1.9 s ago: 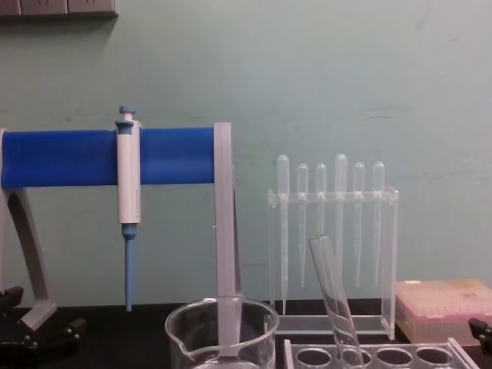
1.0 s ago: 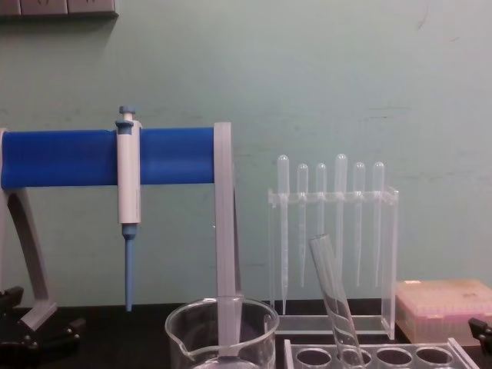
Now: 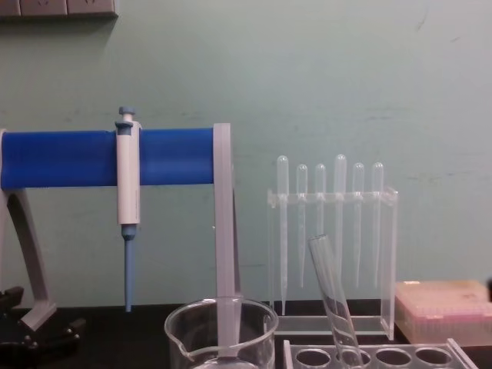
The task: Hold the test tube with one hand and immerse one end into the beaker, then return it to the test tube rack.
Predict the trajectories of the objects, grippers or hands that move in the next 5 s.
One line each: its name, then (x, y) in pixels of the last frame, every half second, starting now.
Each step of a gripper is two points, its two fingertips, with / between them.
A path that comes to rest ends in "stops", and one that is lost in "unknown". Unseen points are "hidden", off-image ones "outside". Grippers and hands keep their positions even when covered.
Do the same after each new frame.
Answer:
glass test tube: (346, 335) (346, 335) (346, 335) (346, 335) (348, 321) (352, 289) (356, 256) (358, 237) stops
robot's right gripper: outside (348, 303)/(398, 273) (298, 308)/(344, 270) (297, 300)/(326, 275) (310, 288)/(321, 279) (323, 195)/(335, 190) (324, 186)/(337, 181) stops

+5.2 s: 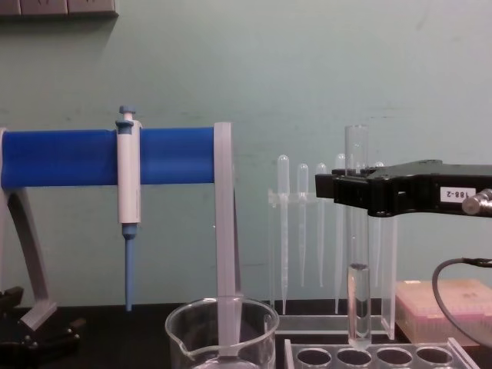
glass test tube: (358, 237) (358, 237) (358, 237) (358, 237) (358, 237) (302, 186) (260, 240) (218, 294) (222, 311) stops
robot's right gripper: (324, 187)/(337, 182) (324, 187)/(337, 182) (324, 187)/(337, 182) (324, 187)/(337, 182) (324, 187)/(337, 182) (272, 136)/(286, 133) (195, 167)/(209, 163) (184, 246)/(198, 239) (188, 264)/(202, 257) stops

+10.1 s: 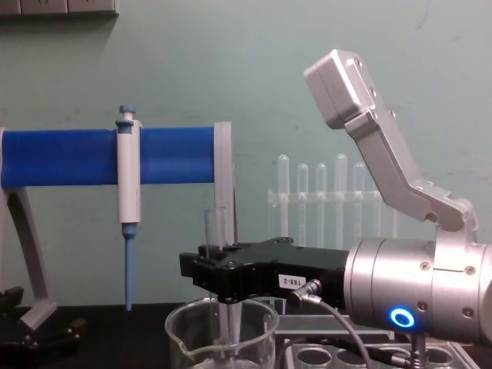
glass test tube: (222, 312) (222, 312) (222, 312) (222, 312) (222, 312) (222, 312) (222, 312) (221, 275) (219, 214) (301, 164) (339, 217)
robot's right gripper: (189, 264)/(203, 257) (189, 264)/(203, 257) (189, 264)/(203, 257) (189, 264)/(203, 257) (189, 264)/(203, 257) (189, 264)/(203, 257) (189, 264)/(203, 257) (189, 263)/(203, 257) (184, 168)/(198, 163) (270, 109)/(284, 105) (315, 191)/(328, 185)

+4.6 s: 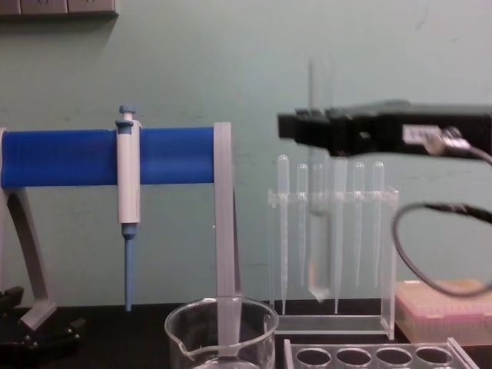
glass test tube: (320, 180) (344, 226) (357, 268) (353, 298) (348, 324) (346, 334) stops
robot's right gripper: (288, 130)/(301, 125) (319, 195)/(333, 189) (320, 218)/(333, 211) (315, 255)/(328, 247) (310, 277)/(323, 268) (299, 289)/(330, 268) (346, 307)/(403, 269) (433, 272)/outside outside outside outside

